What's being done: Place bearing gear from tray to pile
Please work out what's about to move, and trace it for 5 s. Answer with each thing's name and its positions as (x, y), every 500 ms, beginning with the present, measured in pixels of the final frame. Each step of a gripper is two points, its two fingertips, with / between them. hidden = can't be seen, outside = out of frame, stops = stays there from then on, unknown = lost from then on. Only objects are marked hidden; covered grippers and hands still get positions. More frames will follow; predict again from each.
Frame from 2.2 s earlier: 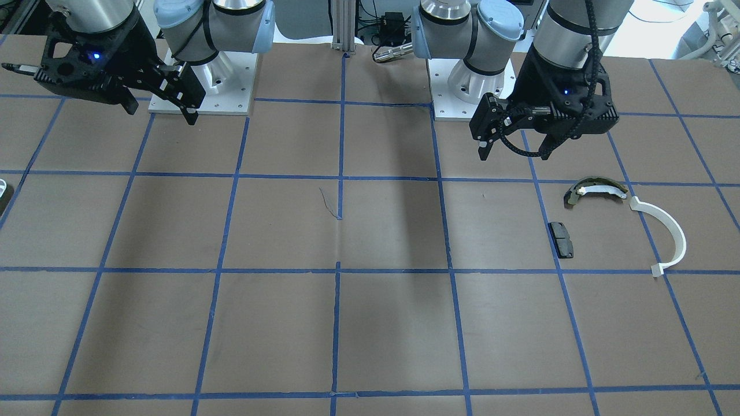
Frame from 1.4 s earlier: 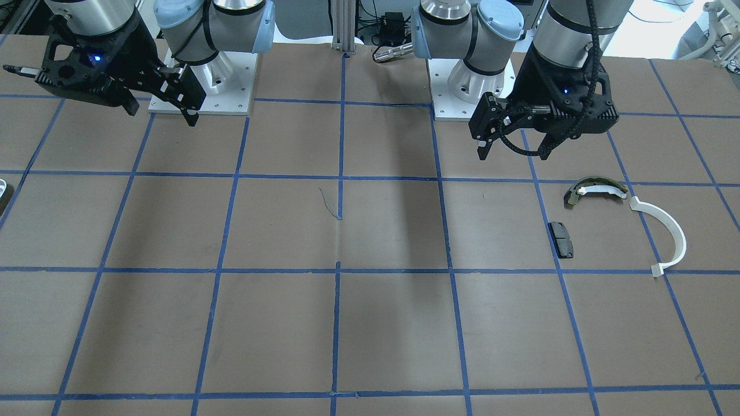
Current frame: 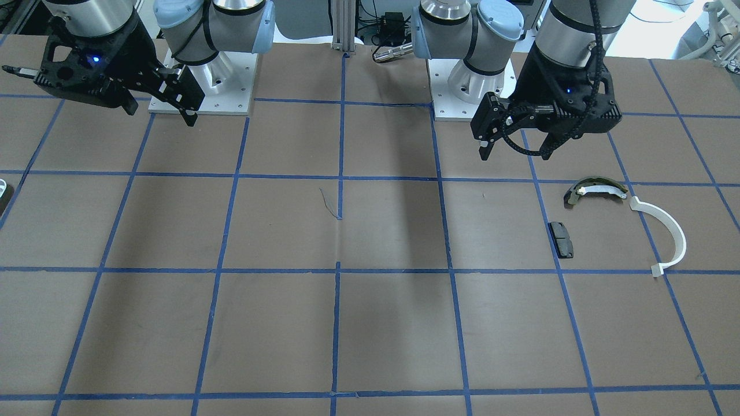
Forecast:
robot's right gripper: (189, 122)/(135, 111) (121, 137)/(68, 119) outside outside outside outside outside outside outside outside outside

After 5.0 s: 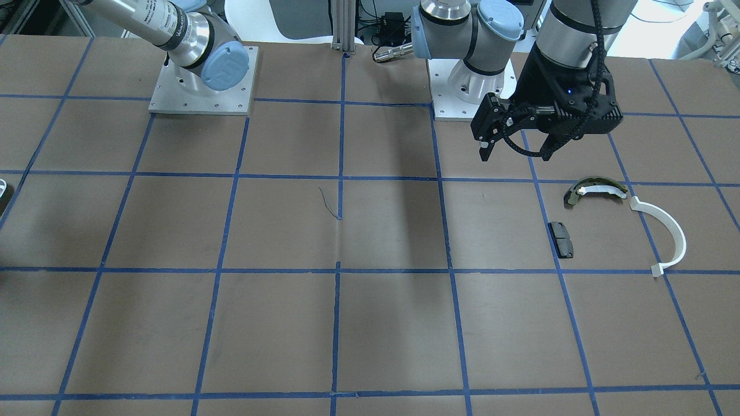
robot's left gripper: (544, 152)/(486, 157) (544, 152)/(486, 157) (544, 152)/(487, 157) (545, 152)/(487, 157) (545, 152)/(487, 157) (545, 152)/(487, 157) (544, 153)/(486, 158) (532, 160)/(477, 165) (487, 178)/(437, 181) (429, 207)/(384, 214) (392, 218)/(353, 227)
robot's right gripper: outside outside (56, 270)/(46, 265) (204, 277)/(195, 271) (314, 248)/(304, 243) (353, 238)/(344, 233) (356, 238)/(347, 234) (362, 249)/(333, 236) (281, 247)/(240, 234) (138, 231)/(96, 218) (30, 197)/outside

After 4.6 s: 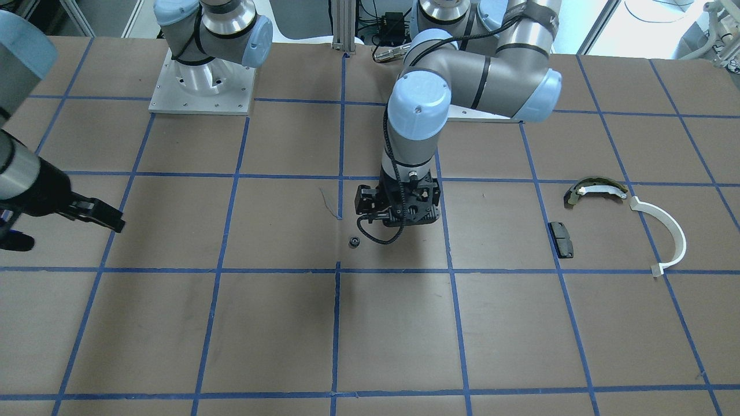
robot's left gripper: (423, 208)/(379, 215) (390, 220)/(351, 230) (379, 235)/(341, 243) (372, 242)/(355, 245) (369, 239)/(362, 241) (377, 245)/(373, 245) (383, 238)/(360, 241) (382, 228)/(344, 234) (389, 228)/(346, 234) (421, 207)/(370, 213) (487, 179)/(431, 184)
robot's right gripper: (126, 228)/(83, 216) (22, 194)/outside outside outside outside outside outside outside outside outside outside

